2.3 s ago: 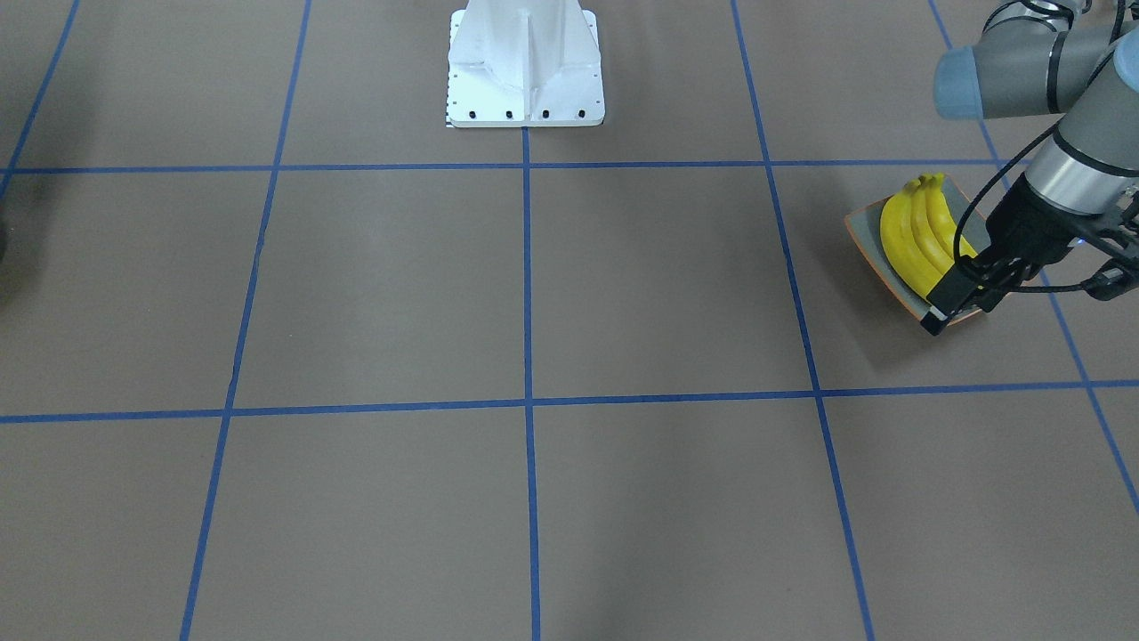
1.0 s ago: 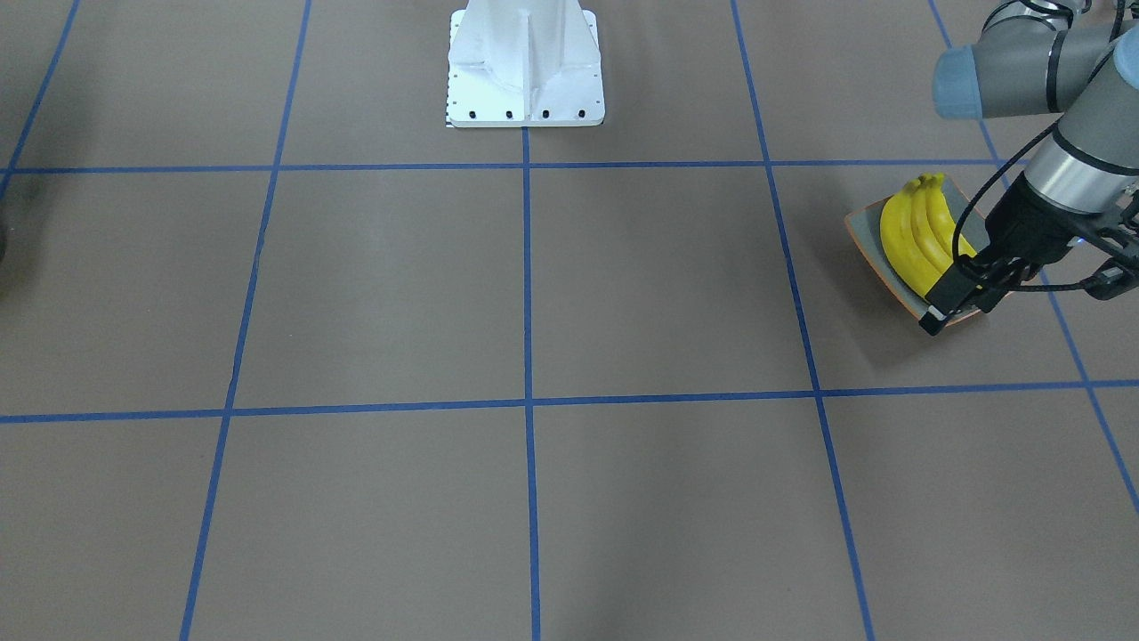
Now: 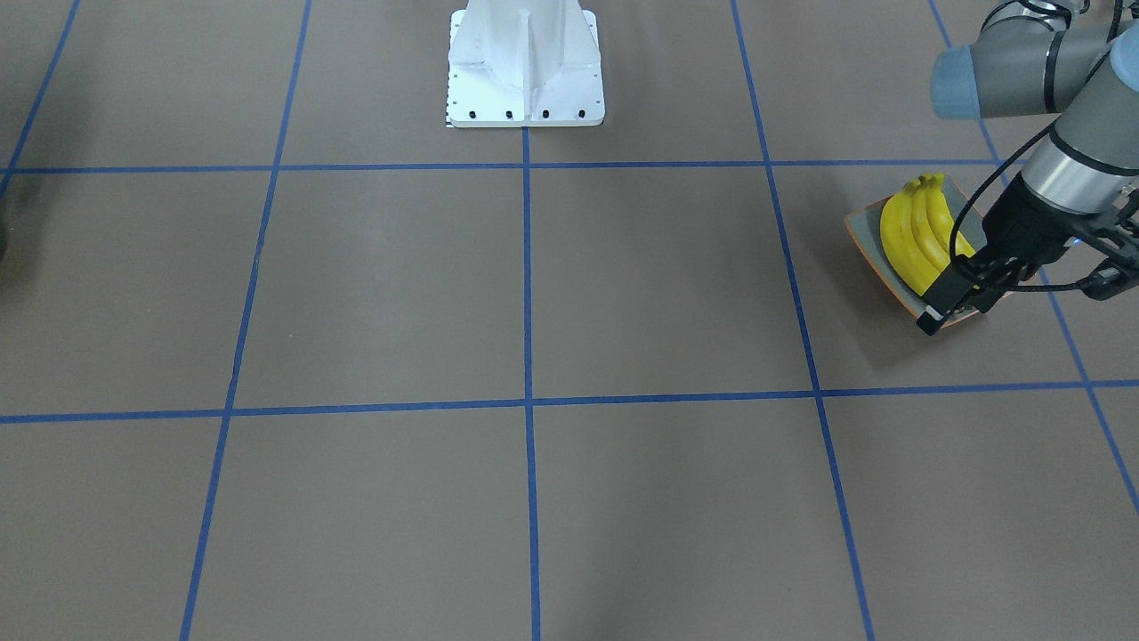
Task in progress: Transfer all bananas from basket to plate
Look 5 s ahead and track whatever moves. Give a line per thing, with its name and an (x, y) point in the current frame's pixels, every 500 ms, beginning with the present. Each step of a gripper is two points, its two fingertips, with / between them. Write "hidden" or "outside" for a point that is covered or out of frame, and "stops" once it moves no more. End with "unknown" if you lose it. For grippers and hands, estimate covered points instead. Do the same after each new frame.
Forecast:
yellow banana: hidden hidden hidden hidden hidden hidden hidden hidden hidden (397, 265) (431, 244)
robot's left gripper: (976, 310)/(927, 329) (977, 310)/(927, 329) (977, 310)/(927, 329) (977, 309)/(927, 328) (977, 310)/(927, 329) (977, 312)/(927, 332) (965, 319)/(915, 336) (927, 330)/(875, 346) (776, 332)/(719, 336) (653, 285)/(600, 267) (563, 239)/(516, 206)
robot's right gripper: outside outside outside outside outside outside outside (25, 295)/outside (237, 275)/(205, 285) (387, 214)/(361, 229) (453, 172)/(429, 189)

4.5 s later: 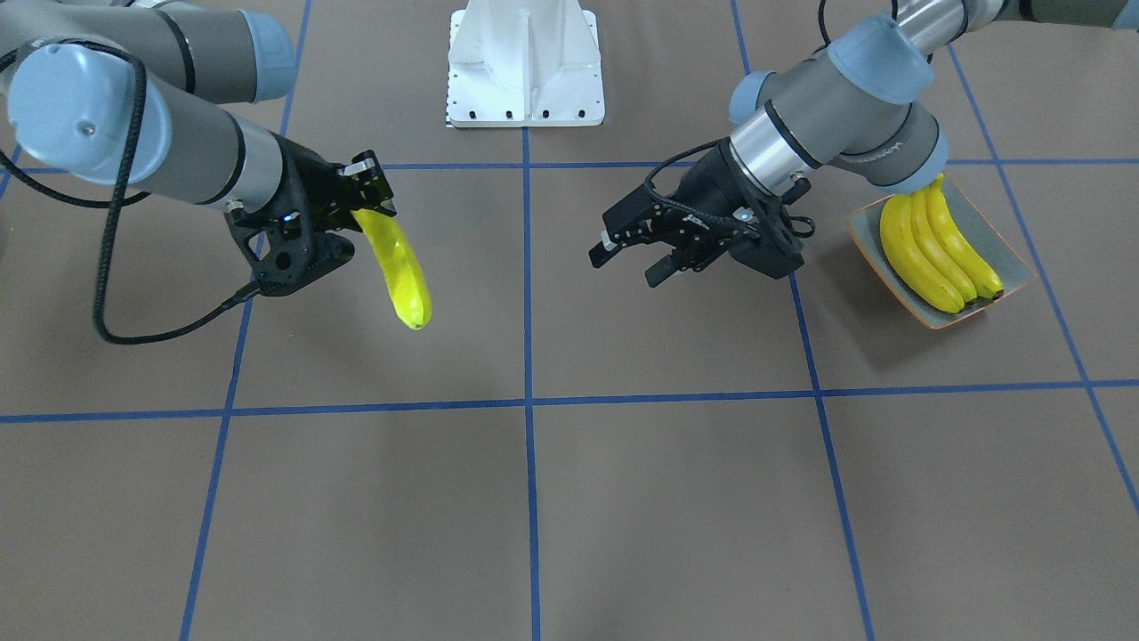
yellow banana: (397, 265) (433, 242) (469, 220) (481, 211) (484, 208) (486, 206) (488, 204) (488, 204) (490, 208) (496, 222) (517, 237)
robot's left gripper: (647, 282)/(595, 263) (559, 236)/(512, 203) (522, 212)/(478, 177) (509, 219)/(464, 186) (500, 222)/(454, 191) (484, 222)/(455, 203) (478, 220)/(459, 208) (477, 217)/(458, 208) (479, 220)/(461, 210) (492, 242)/(474, 234) (512, 263)/(494, 257)
robot's right gripper: (391, 211)/(366, 226) (455, 171)/(432, 188) (469, 165)/(446, 181) (471, 161)/(447, 177) (473, 157)/(450, 174) (476, 154)/(453, 171) (476, 154)/(453, 170) (486, 148)/(445, 174) (494, 134)/(434, 171) (460, 122)/(399, 160) (341, 194)/(273, 225)

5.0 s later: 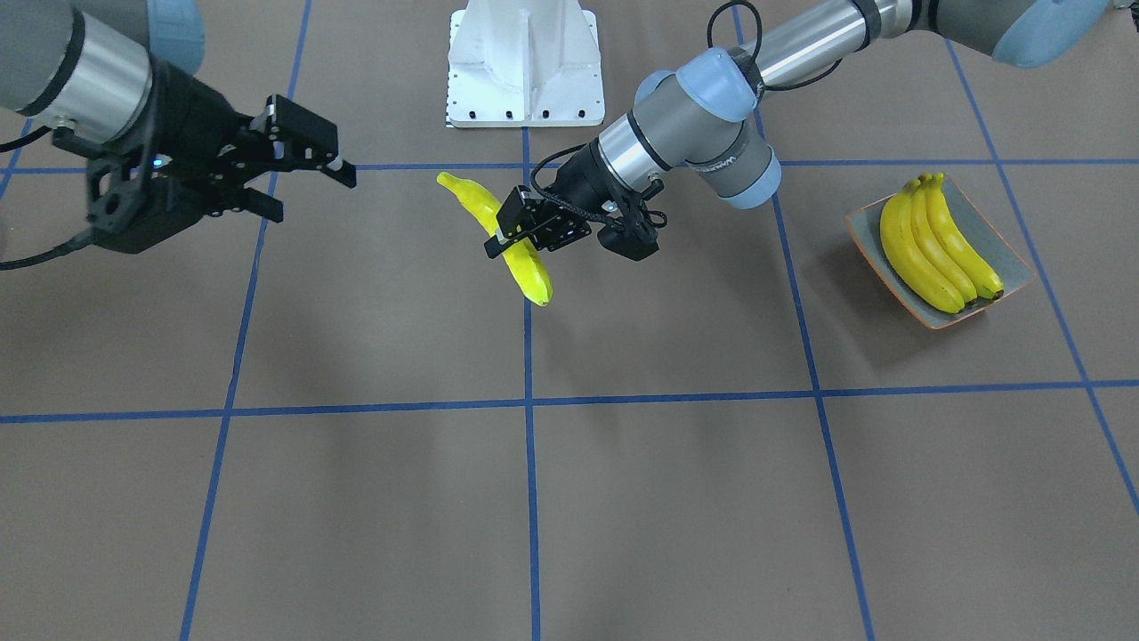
yellow banana: (502, 235) (658, 258) (795, 265) (889, 236) (982, 207) (1007, 204) (998, 209) (982, 214) (966, 218) (969, 225) (977, 231)
robot's left gripper: (507, 259)/(489, 253) (626, 289)/(609, 286) (810, 287)/(795, 285) (941, 255)/(929, 255) (996, 219)/(983, 218) (1001, 220)/(987, 218) (1005, 225)/(990, 223) (988, 227)/(972, 225) (983, 229)/(966, 227) (999, 229)/(961, 224) (1003, 242)/(964, 235)
robot's right gripper: (354, 182)/(287, 214) (229, 293)/(150, 314) (165, 313)/(83, 332) (151, 311)/(70, 327) (148, 310)/(68, 325) (146, 309)/(66, 323) (147, 308)/(67, 322) (146, 308)/(66, 322) (145, 308)/(66, 322) (146, 308)/(67, 322) (134, 306)/(54, 320)

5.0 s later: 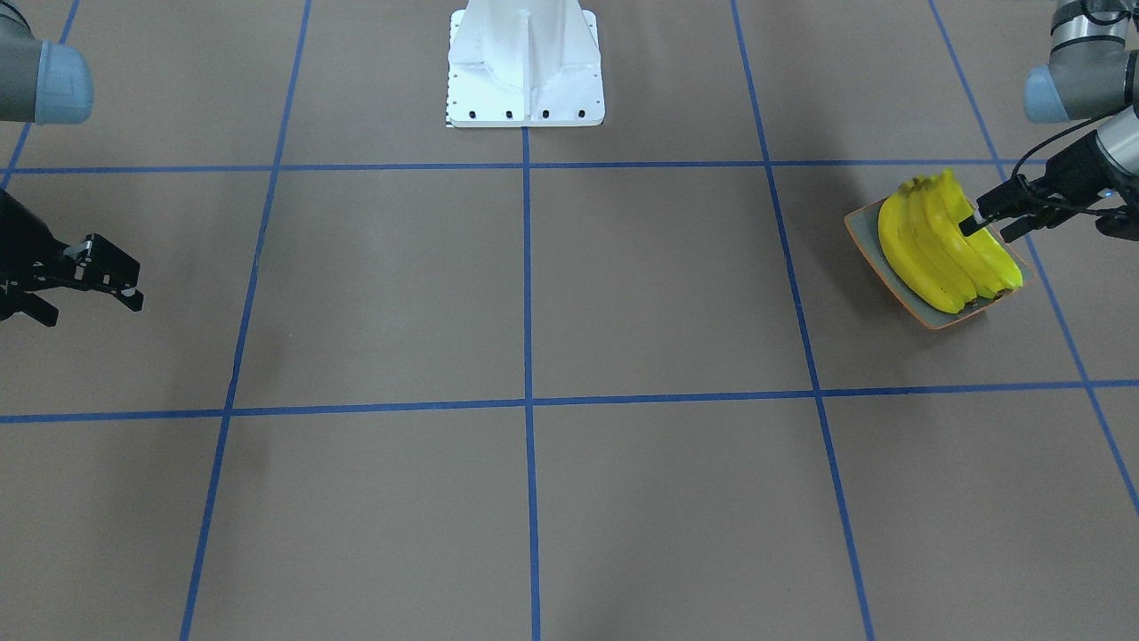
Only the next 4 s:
robot's left gripper: (1002, 240)/(963, 233) (1048, 271)/(1003, 261) outside/(1090, 298) outside outside outside stops
robot's right gripper: (137, 306)/(58, 320) (50, 306)/outside outside outside outside outside stops

